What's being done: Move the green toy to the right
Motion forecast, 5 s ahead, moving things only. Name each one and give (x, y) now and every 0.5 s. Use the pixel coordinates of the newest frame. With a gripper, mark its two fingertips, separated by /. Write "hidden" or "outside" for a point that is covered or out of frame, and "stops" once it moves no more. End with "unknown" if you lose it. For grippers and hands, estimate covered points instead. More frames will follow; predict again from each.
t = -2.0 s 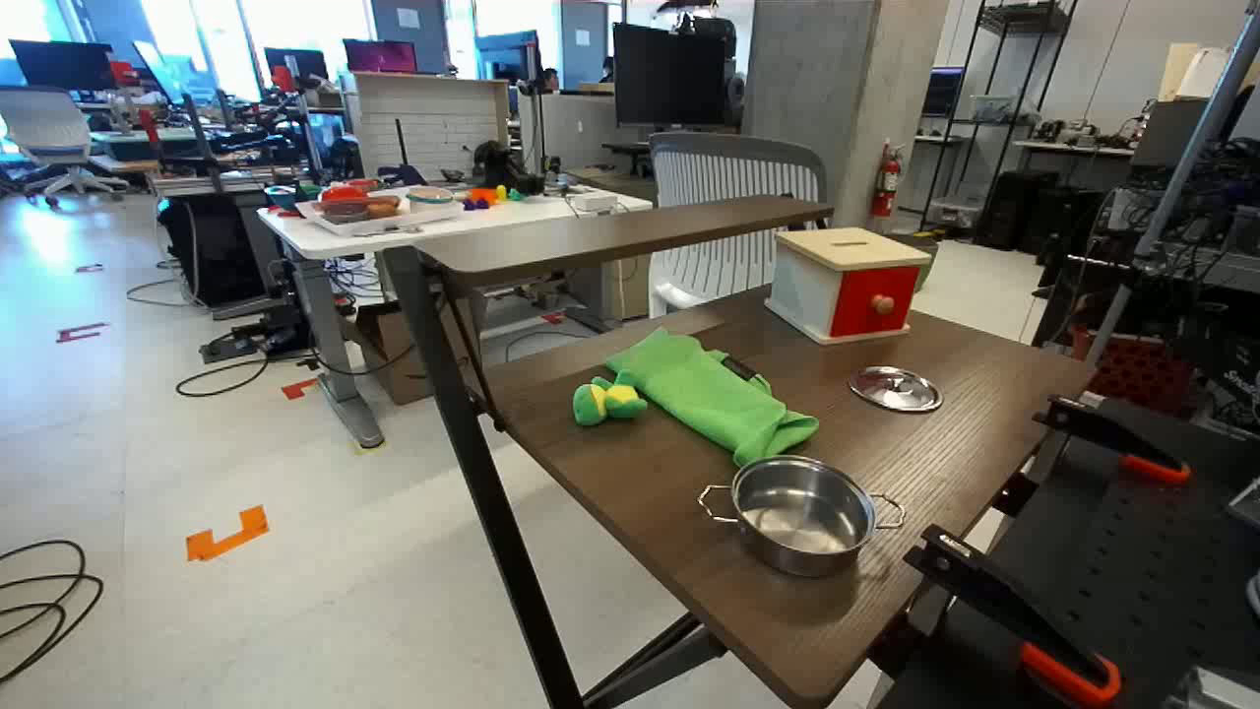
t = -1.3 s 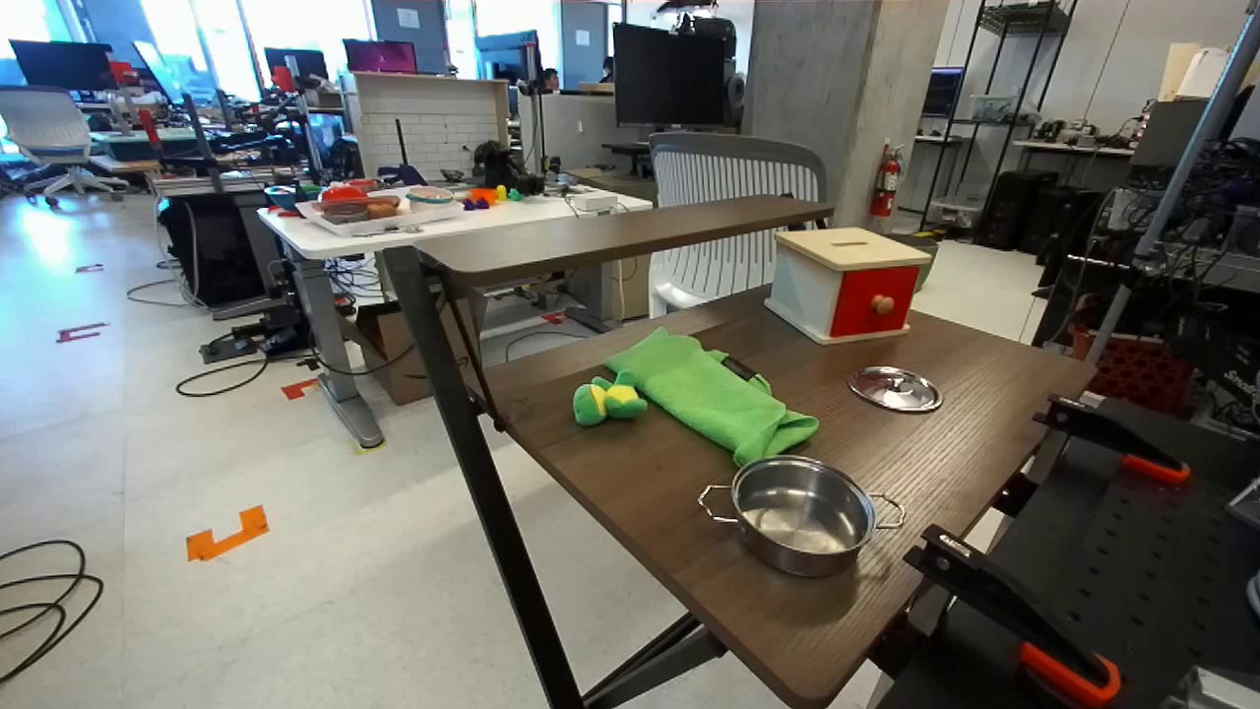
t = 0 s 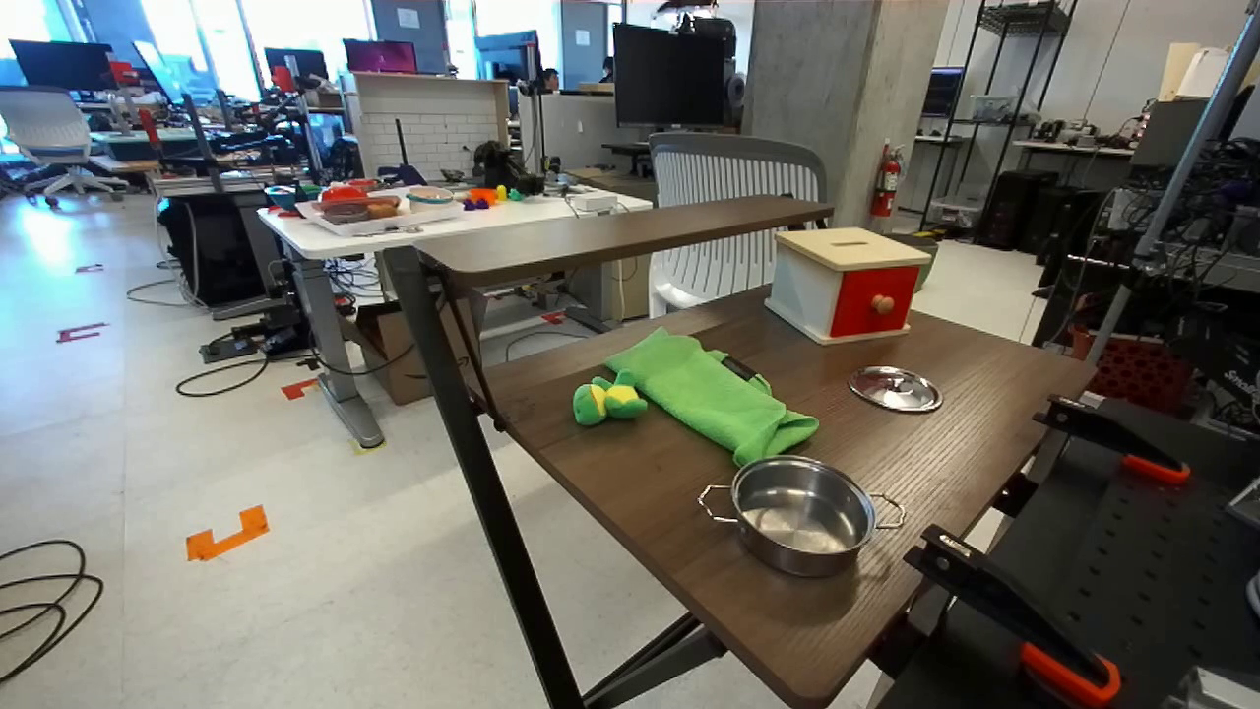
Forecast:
green and yellow plush toy: (608, 402) (608, 402) (608, 402) (608, 402) (608, 402) (608, 402) (608, 402) (604, 403) (598, 401) (598, 394) (580, 408)
gripper: outside outside (948, 120)/(894, 107) (733, 182)/(650, 178) (694, 272)/(618, 286) (689, 327)/(617, 349) (664, 363)/(594, 388) (635, 383)/(589, 403) (620, 383)/(615, 386) (652, 384)/(643, 388) (657, 370)/(612, 392)

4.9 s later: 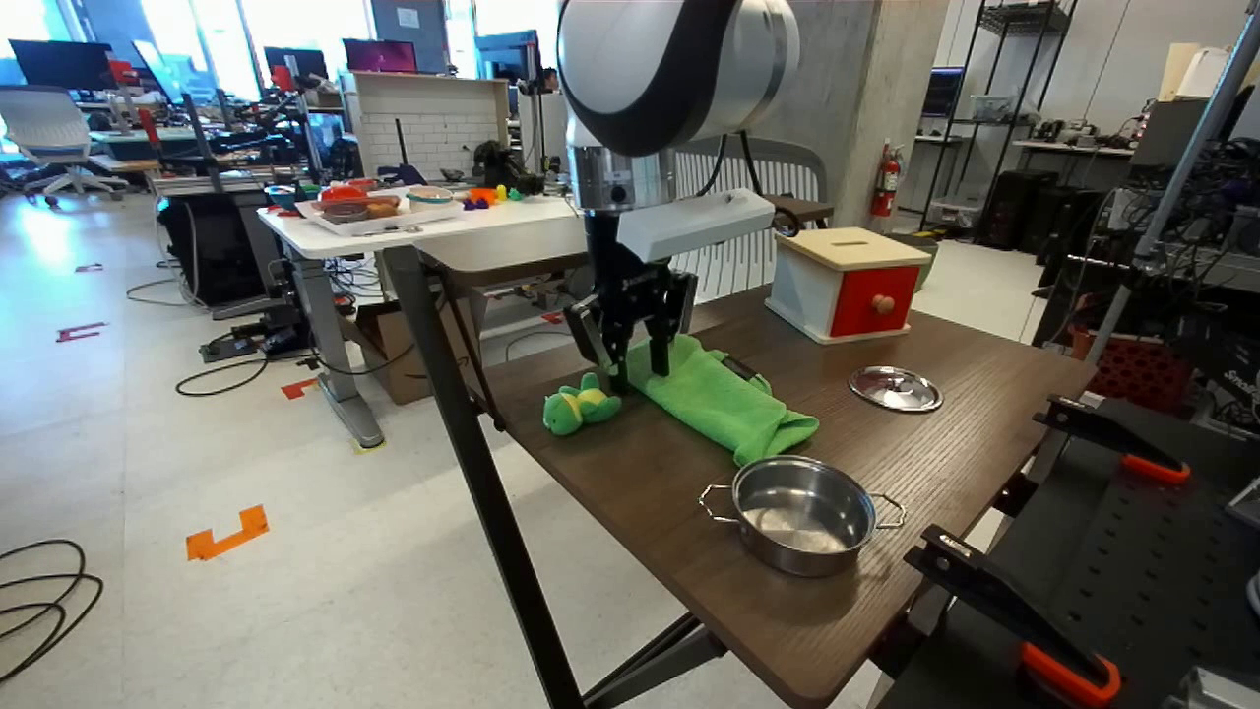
green and yellow plush toy: (581, 408) (578, 409) (575, 411) (573, 412) (581, 401) (594, 390) (585, 395) (572, 404) (582, 398) (598, 388) (614, 378)
gripper: (660, 374)/(625, 391) (648, 355)/(582, 387) (646, 359)/(581, 392) (634, 366)/(573, 397) (611, 380)/(585, 392) (602, 381)/(601, 382) (621, 374)/(594, 388) (635, 368)/(575, 398) (618, 378)/(582, 396) (605, 383)/(599, 386) (620, 376)/(615, 379)

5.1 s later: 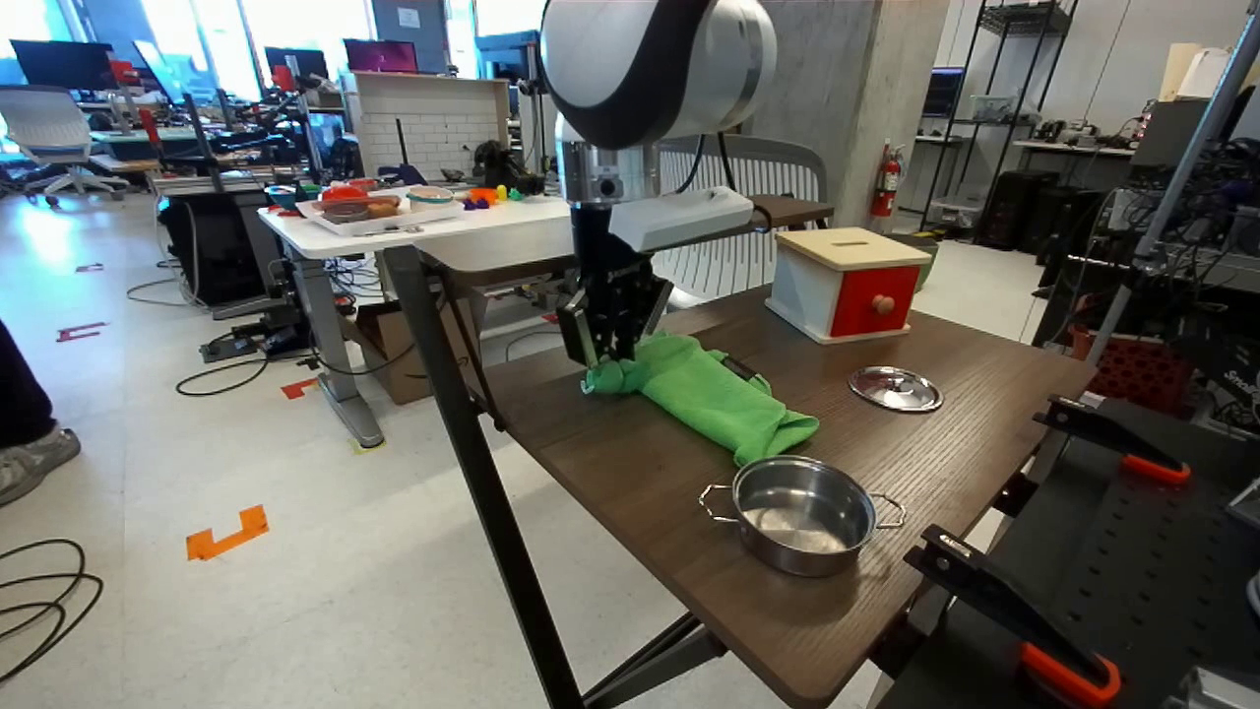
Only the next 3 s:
green and yellow plush toy: (616, 376) (732, 341) (847, 306) (943, 285) (961, 319) (979, 353) (984, 362)
gripper: (626, 375)/(622, 377) (726, 337)/(722, 338) (870, 285)/(865, 286) (962, 289)/(957, 290) (1006, 324)/(1001, 325) (1015, 346)/(990, 352) (1060, 314)/(996, 327)

